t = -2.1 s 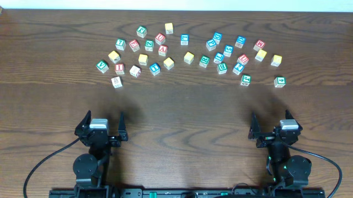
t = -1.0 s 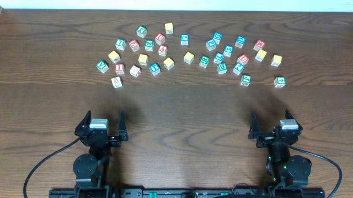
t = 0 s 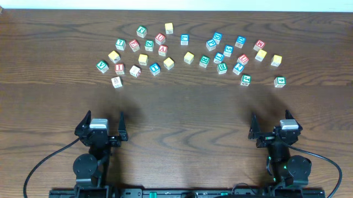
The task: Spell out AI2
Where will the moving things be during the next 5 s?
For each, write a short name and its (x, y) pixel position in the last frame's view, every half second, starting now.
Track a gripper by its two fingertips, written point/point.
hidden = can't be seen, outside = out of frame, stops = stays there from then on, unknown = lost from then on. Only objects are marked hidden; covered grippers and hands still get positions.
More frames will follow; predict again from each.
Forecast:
robot's left gripper: (92, 112)/(121, 113) (92, 112)/(121, 113) (92, 112)/(121, 113) (92, 112)/(121, 113) (92, 112)/(121, 113) (91, 111)/(121, 112) (87, 107)/(118, 108) (85, 94)/(117, 96) (87, 84)/(118, 88) (85, 78)/(118, 81) (89, 67)/(120, 70)
robot's right gripper: (253, 113)/(284, 111) (253, 113)/(284, 111) (253, 113)/(284, 111) (253, 113)/(284, 111) (253, 113)/(284, 110) (254, 112)/(285, 109) (253, 112)/(284, 108) (256, 110)/(288, 106) (258, 100)/(291, 94) (255, 79)/(287, 71) (250, 60)/(280, 52)

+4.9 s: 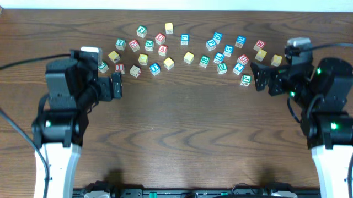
robot's left gripper: (88, 68)/(119, 72) (93, 57)/(122, 60) (97, 61)/(126, 63) (95, 60)/(124, 60) (95, 63)/(124, 61) (95, 64)/(124, 62) (95, 64)/(124, 62) (95, 64)/(124, 62) (96, 63)/(124, 61) (123, 36)/(148, 36) (149, 32)/(170, 36)
robot's right gripper: (251, 62)/(282, 54) (246, 53)/(273, 47) (243, 55)/(269, 51) (247, 46)/(274, 47) (250, 45)/(273, 48) (251, 43)/(269, 48) (252, 45)/(269, 50) (256, 45)/(274, 50) (240, 41)/(259, 45) (238, 45)/(258, 49) (238, 52)/(259, 56)

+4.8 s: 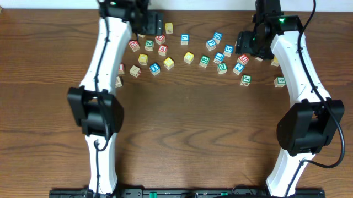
red letter A block: (163, 51) (163, 51) (163, 51) hidden hidden hidden hidden hidden hidden (159, 88) hidden
robot's left gripper: (139, 25)/(161, 28) (155, 40)/(172, 44) (159, 46)/(174, 50) (160, 46)/(174, 50) (163, 50)/(171, 51) (164, 47)/(170, 48) (154, 30)/(162, 31) (140, 38)/(149, 39) (134, 59)/(143, 59) (152, 83)/(160, 83) (161, 90)/(168, 91)
robot's right gripper: (238, 49)/(258, 53) (239, 55)/(259, 58) stops

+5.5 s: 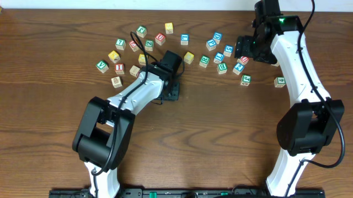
robot's left gripper: (165, 94)/(171, 94) (163, 94)/(173, 96) (153, 85)/(167, 86) (135, 68)/(150, 68) (110, 67)/(126, 65) (114, 61)/(128, 60) (114, 65)/(127, 63) (117, 67)/(126, 67) (118, 66)/(125, 66) (134, 61)/(141, 61) (173, 80)/(180, 81)
robot's right gripper: (238, 55)/(261, 59) (237, 55)/(261, 59) (236, 54)/(262, 59) (237, 51)/(263, 56) (222, 50)/(247, 53) (217, 51)/(242, 53) (217, 52)/(242, 54) (217, 52)/(243, 54) (218, 53)/(244, 54) (219, 52)/(245, 53) (229, 49)/(256, 52)

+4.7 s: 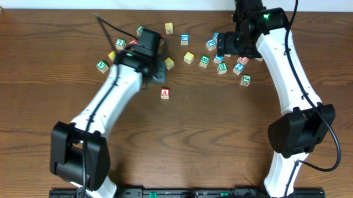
robot's left gripper: (153, 73)/(160, 73) (174, 86)/(180, 87) (177, 93)/(183, 94) (176, 94)/(184, 95) (176, 88)/(185, 89) (156, 66)/(165, 66) (120, 66)/(130, 65) (117, 66)/(127, 64) stops
robot's right gripper: (220, 51)/(247, 53) (235, 48)/(261, 52) (236, 48)/(263, 52) (236, 48)/(263, 51) (236, 49)/(264, 52) (236, 47)/(263, 51) (239, 49)/(258, 56) (236, 54)/(251, 60) (233, 62)/(247, 68) (233, 61)/(245, 66) (233, 65)/(244, 70)

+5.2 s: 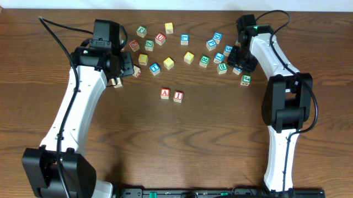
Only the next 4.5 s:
blue number 2 block: (238, 69) (237, 70) (242, 64) (222, 74) (204, 84) (193, 94) (191, 97) stops
robot's left gripper: (117, 67)/(127, 66) (117, 67)/(127, 66) (117, 67)/(127, 66) (117, 67)/(127, 66) (117, 67)/(127, 66) (117, 69)/(127, 67) (121, 72)/(131, 70) (130, 73)/(140, 72) (140, 82)/(148, 82) (147, 84)/(150, 85)
robot's right gripper: (233, 66)/(243, 70) (235, 68)/(241, 70) (240, 61)/(245, 62) (220, 64)/(226, 65) (199, 84)/(205, 84) (191, 94)/(197, 93) (188, 97)/(194, 96) (186, 95)/(197, 95) (202, 84)/(212, 84) (203, 97)/(208, 97)

